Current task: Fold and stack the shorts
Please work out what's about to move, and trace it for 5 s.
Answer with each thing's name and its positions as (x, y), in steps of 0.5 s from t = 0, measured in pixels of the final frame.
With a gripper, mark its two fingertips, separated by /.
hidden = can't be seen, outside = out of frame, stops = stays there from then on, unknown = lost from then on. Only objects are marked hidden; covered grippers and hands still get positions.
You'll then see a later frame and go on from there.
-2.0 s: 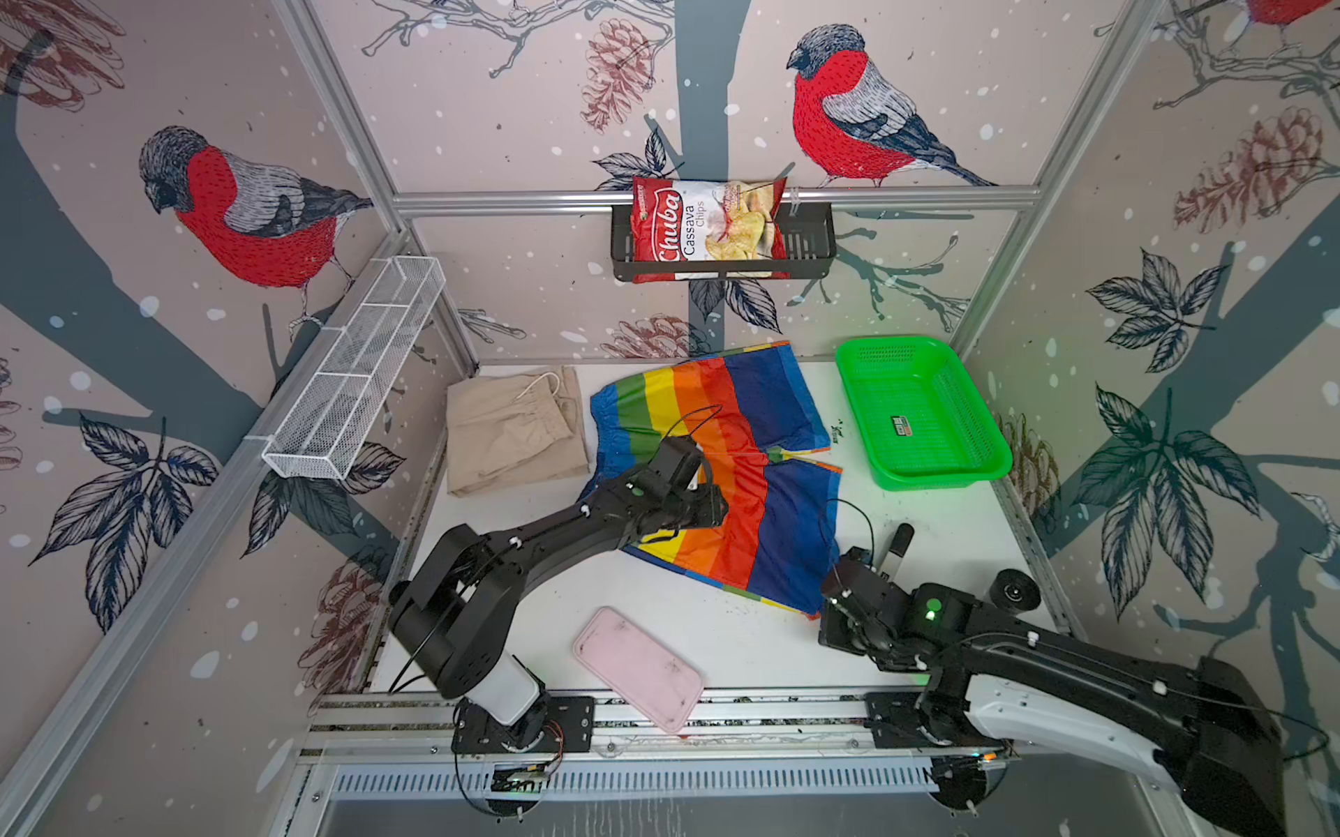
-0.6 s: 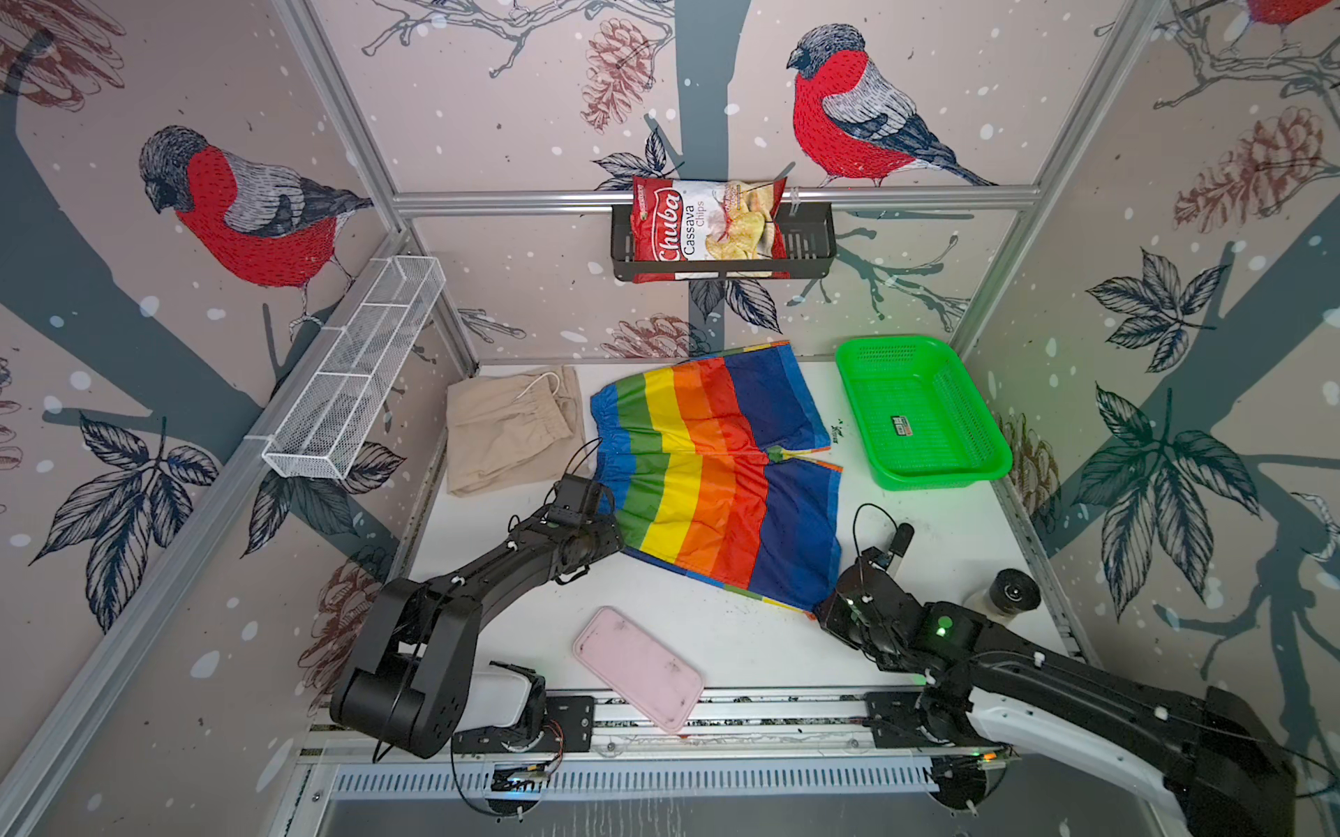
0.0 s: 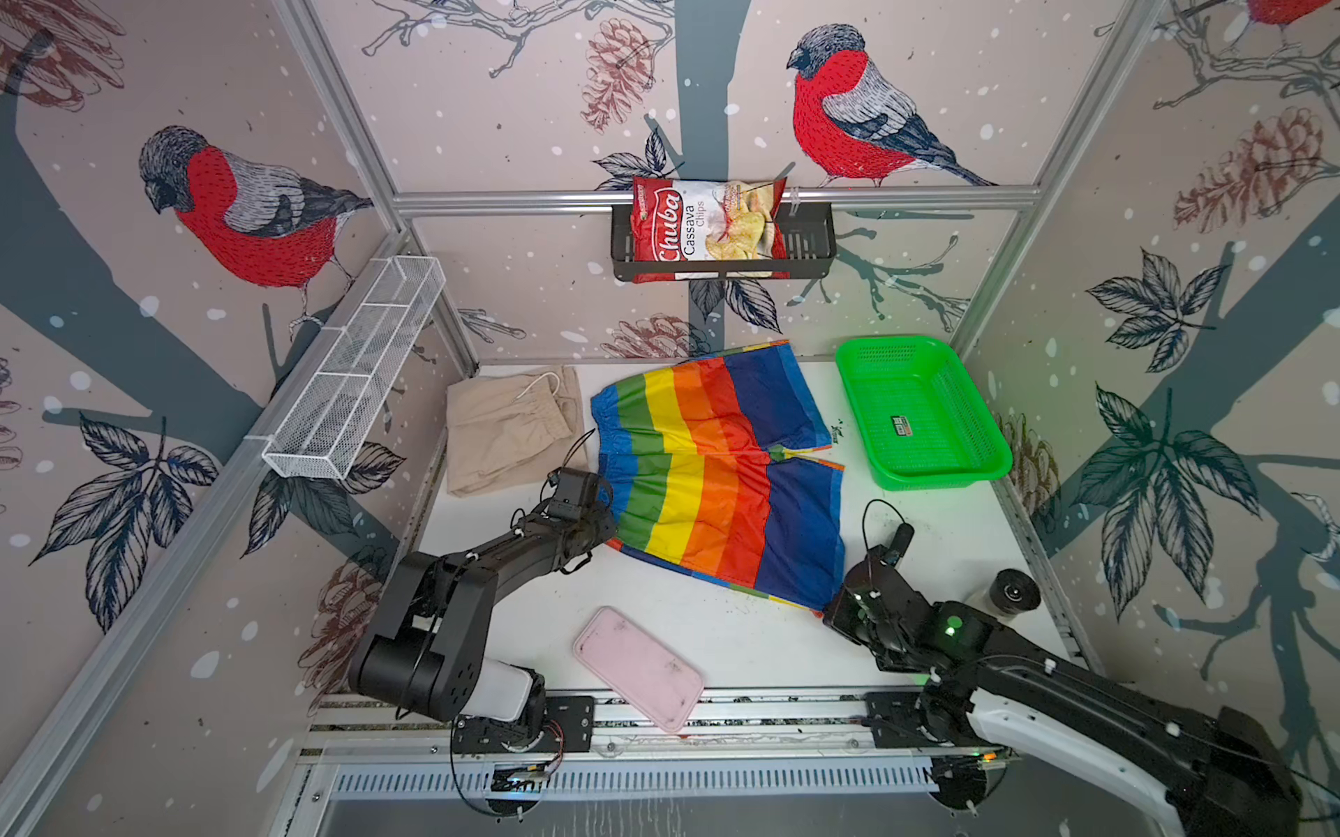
robot's left gripper: (591, 531)/(605, 523) (596, 507)/(597, 507) (583, 470)/(585, 470) (592, 485)/(593, 484) (580, 456)/(581, 455) (580, 439)/(581, 438) (564, 434)/(592, 414) (598, 470)/(628, 457) (616, 489)/(642, 478) (625, 512)/(652, 503) (599, 447)/(634, 433)
robot's right gripper: (825, 608)/(826, 609) (845, 558)/(846, 559) (871, 510)/(872, 510) (868, 447)/(870, 447) (812, 366)/(813, 366) (771, 369)/(772, 369) (786, 362)/(810, 369) (788, 432)/(792, 433) (816, 473)/(817, 473) (842, 497)/(844, 498) (717, 444)/(766, 436)

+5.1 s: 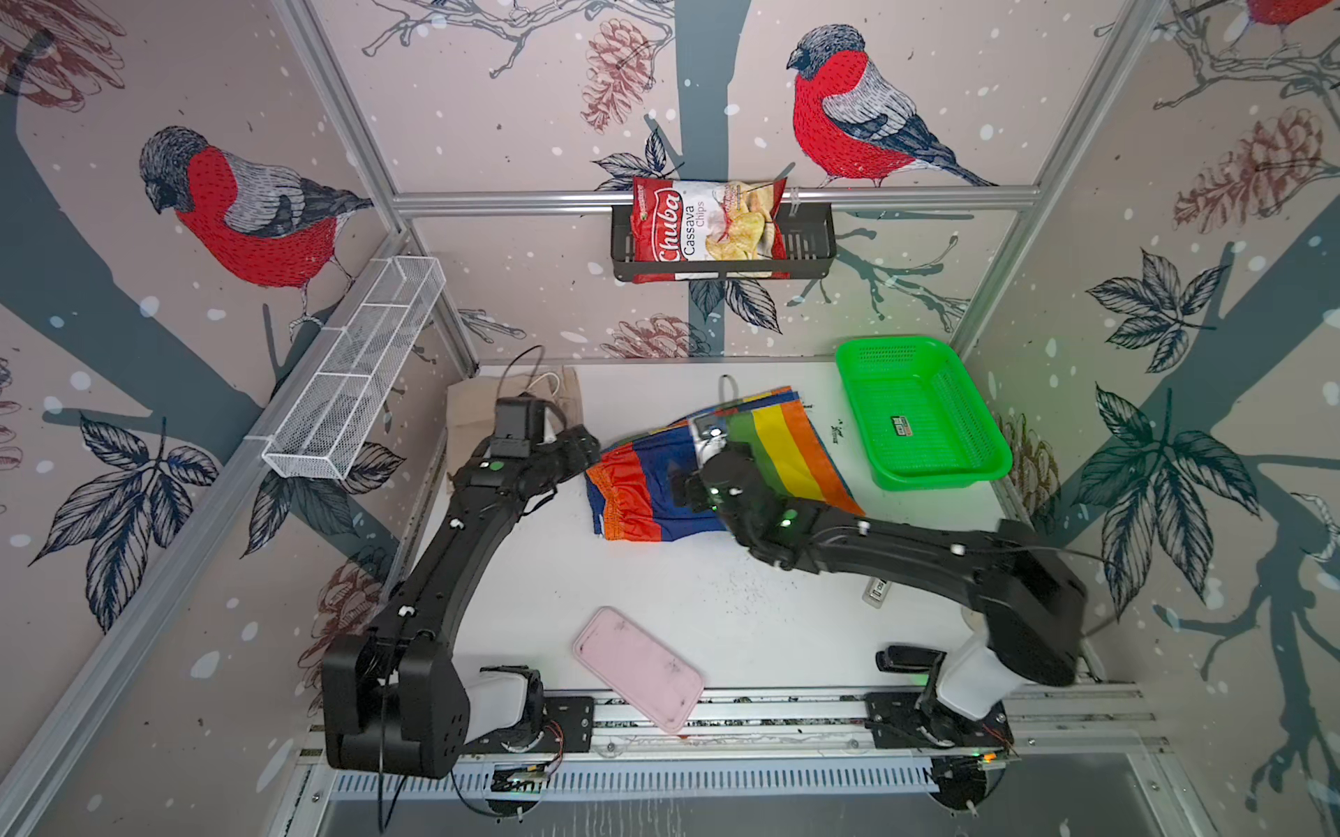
rainbow striped shorts: (720, 473) (720, 472) (722, 469) (724, 467) (722, 471) (721, 475) (722, 481) (724, 488) (723, 492) (705, 485) (688, 480)
robot's left gripper: (565, 463)/(599, 444) (529, 514)/(566, 482) (557, 534)/(587, 500) (589, 514)/(620, 484) (609, 507)/(632, 486) (623, 483)/(625, 481) (624, 524)/(626, 522) (621, 510)/(624, 509) (617, 506)/(620, 504) (601, 453)/(605, 451) (593, 444)/(597, 442)
robot's right gripper: (671, 462)/(721, 443) (582, 532)/(618, 493) (613, 522)/(619, 516) (626, 529)/(630, 527) (623, 517)/(626, 515) (629, 505)/(647, 498) (703, 446)/(725, 447) (701, 444)/(713, 445) (657, 469)/(658, 469) (645, 474)/(647, 474) (658, 491)/(659, 491)

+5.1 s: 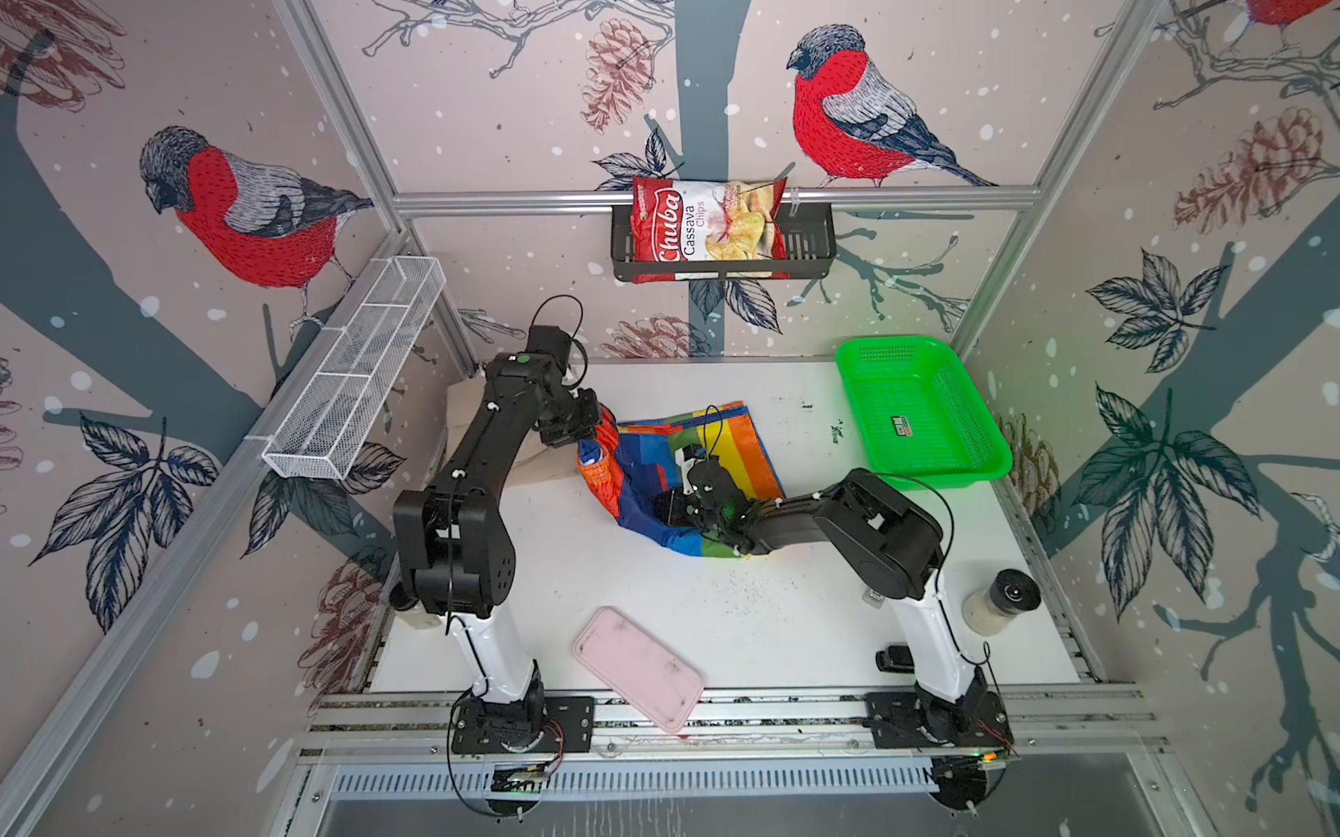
robot's left gripper: (591, 435)/(595, 433) (594, 422)/(597, 421) (606, 420)/(609, 419) (665, 437)/(668, 437) (691, 466)/(725, 464) (716, 431)/(748, 421) (648, 520)/(669, 515) (645, 539)/(668, 534) (664, 531)/(683, 526) (672, 530)/(690, 525) (679, 529)/(696, 525)
robot's right gripper: (654, 500)/(655, 500) (650, 484)/(651, 484) (729, 545)/(730, 545) (722, 542)/(723, 542) (724, 542)/(724, 542) (744, 543)/(748, 544) (721, 462)/(748, 467) (741, 437)/(743, 437) (730, 434)/(745, 436) (720, 443)/(730, 445) (728, 436)/(730, 436)

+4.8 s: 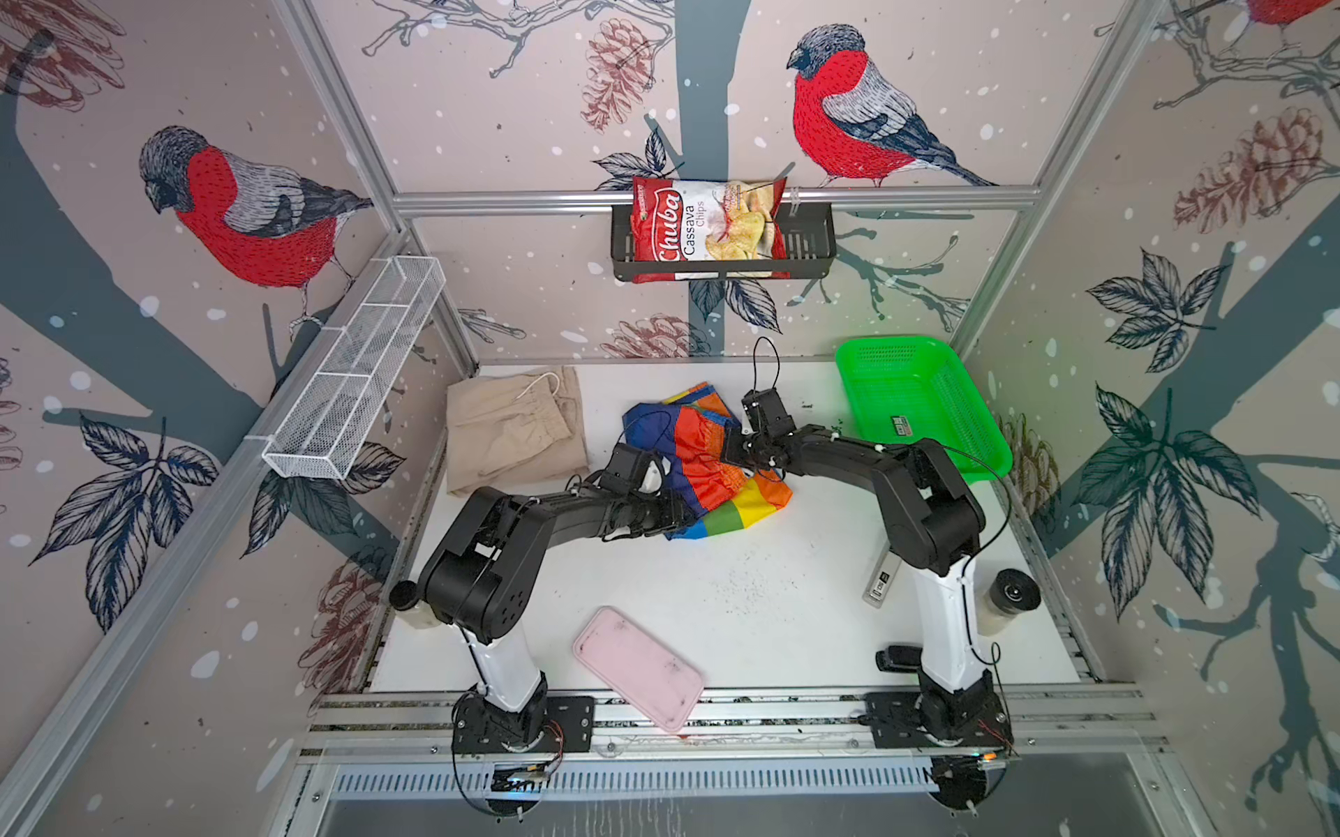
rainbow striped shorts: (701, 465) (703, 463) (707, 462) (717, 466) (728, 471) (725, 481) (715, 482) (712, 483) (714, 489) (709, 484) (672, 437)
robot's left gripper: (676, 529)/(694, 524) (683, 529)/(699, 525) (684, 529)/(699, 525) (689, 527)/(704, 524) (693, 526)/(708, 522) (674, 493)/(699, 485) (593, 529)/(620, 508) (610, 535)/(639, 511) (640, 517)/(665, 494) (673, 494)/(674, 494) (627, 419)/(629, 418)
robot's right gripper: (722, 450)/(723, 451) (739, 411)/(744, 412) (719, 468)/(739, 468) (751, 442)/(753, 443) (763, 455)/(789, 457) (744, 422)/(786, 420) (646, 522)/(690, 492) (656, 536)/(666, 528) (673, 539)/(675, 538) (664, 543)/(673, 538) (704, 516)/(742, 504)

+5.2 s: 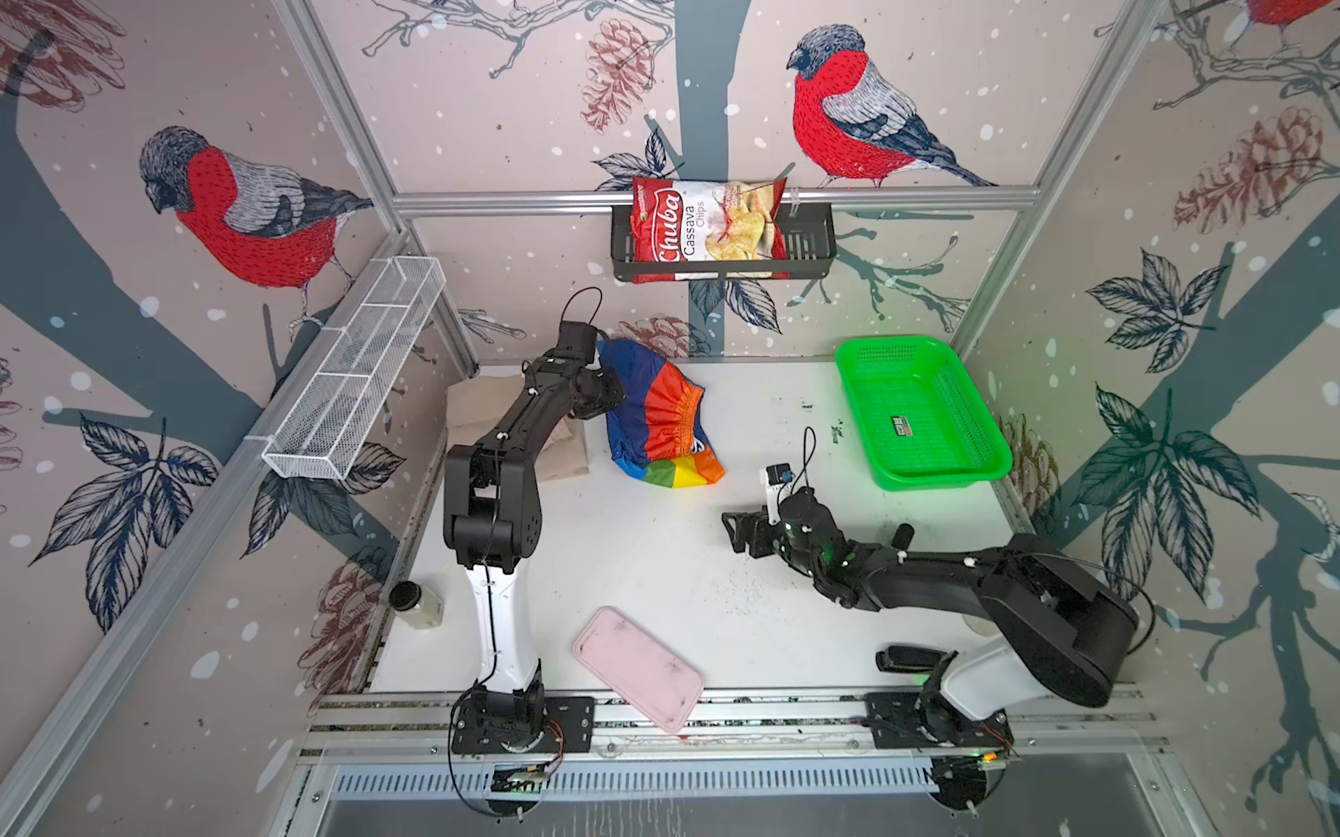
rainbow striped shorts: (657, 418) (616, 412) (589, 413) (581, 412) (584, 403) (589, 374) (567, 374) (543, 423) (580, 427) (624, 425) (626, 423)
folded beige shorts: (515, 429) (515, 429) (515, 429) (515, 429) (515, 429) (515, 429) (515, 429) (519, 431) (544, 441) (578, 449) (586, 452)
robot's left gripper: (617, 399)/(618, 399) (573, 389)/(575, 389) (551, 388)/(553, 388) (540, 383)/(542, 383) (551, 372)/(553, 372) (595, 339)/(597, 339) (527, 363)/(528, 362) (486, 425)/(487, 425) (546, 446)/(547, 445) (585, 437)/(586, 437) (584, 411)/(586, 410)
robot's right gripper: (724, 516)/(761, 509) (732, 518)/(769, 512) (737, 512)/(774, 508) (739, 513)/(775, 510) (741, 514)/(778, 512) (742, 514)/(778, 513) (741, 516)/(777, 515) (739, 513)/(775, 512) (733, 501)/(768, 502) (759, 493)/(799, 499) (808, 472)/(849, 482)

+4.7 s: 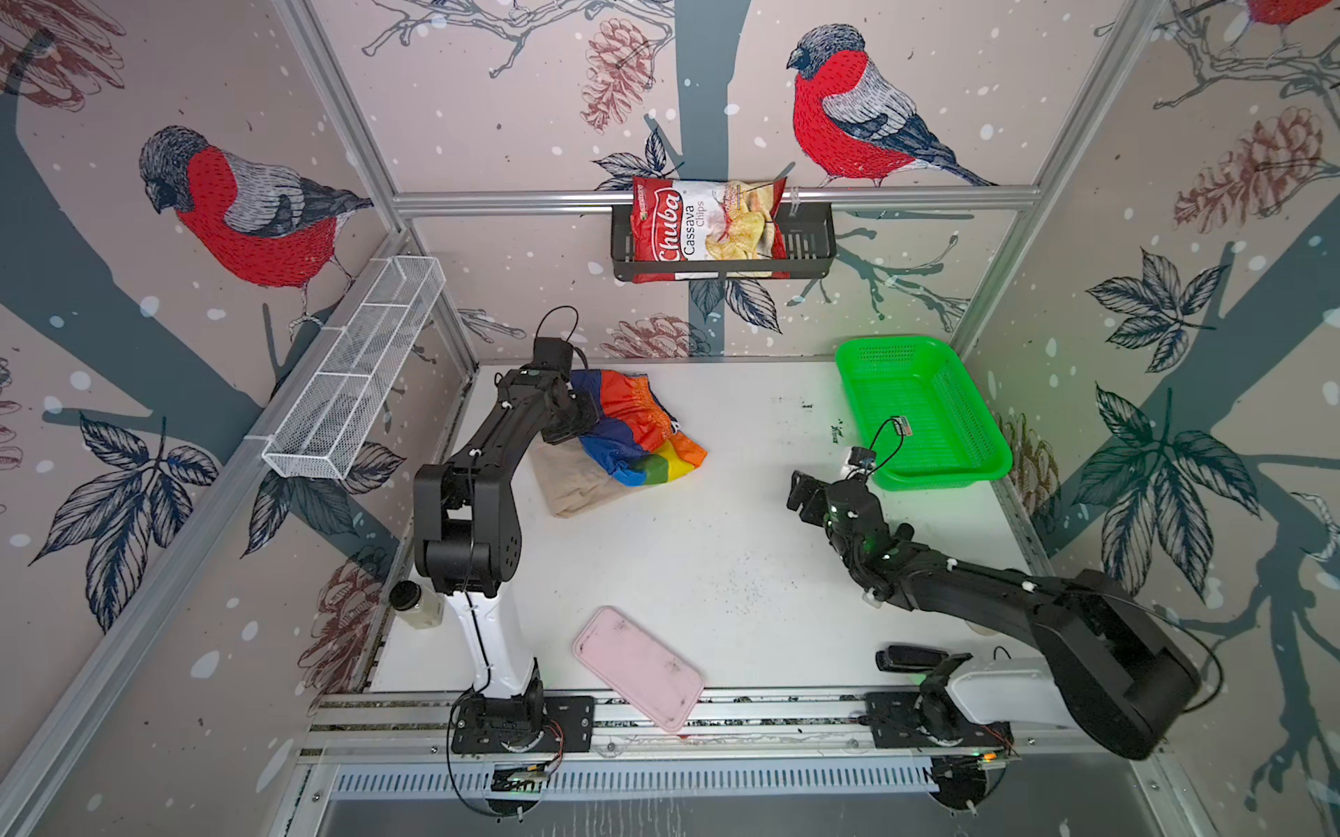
rainbow striped shorts: (630, 429) (624, 418) (613, 416) (572, 446) (572, 446) (569, 446) (572, 445) (578, 444) stops
folded beige shorts: (586, 452) (586, 452) (574, 448) (557, 448) (557, 448) (557, 448) (561, 449) (567, 450) stops
robot's left gripper: (584, 428)/(586, 428) (579, 400)/(581, 399) (571, 394)/(573, 393) (519, 462)/(545, 448) (501, 441)/(522, 429) (542, 510)/(543, 509) (572, 480)/(573, 480) (539, 389)/(540, 388) (518, 411)/(519, 410) (523, 416)/(524, 415) (534, 356)/(538, 353)
robot's right gripper: (794, 475)/(837, 487) (816, 468)/(862, 480) (822, 470)/(868, 485) (831, 474)/(877, 491) (828, 475)/(871, 492) (829, 477)/(830, 478) (826, 468)/(832, 469) (700, 441)/(702, 440) (566, 462)/(568, 461) (603, 476)/(604, 475) (611, 440)/(613, 439)

